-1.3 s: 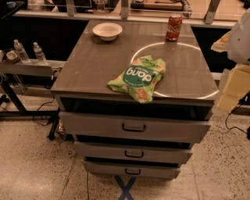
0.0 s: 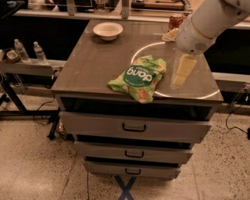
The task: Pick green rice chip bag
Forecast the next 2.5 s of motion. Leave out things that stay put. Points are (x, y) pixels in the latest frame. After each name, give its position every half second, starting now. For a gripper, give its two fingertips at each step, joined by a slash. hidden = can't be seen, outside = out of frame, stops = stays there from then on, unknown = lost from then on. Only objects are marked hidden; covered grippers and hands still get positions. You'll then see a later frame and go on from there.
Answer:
green rice chip bag: (139, 79) (137, 78) (133, 75) (137, 71) (140, 67) (143, 64)
robot gripper: (162, 39)/(175, 87) (148, 45)/(158, 86) (141, 57)/(148, 84) (145, 56)/(151, 76) (148, 54)/(153, 68) (151, 53)/(155, 62)

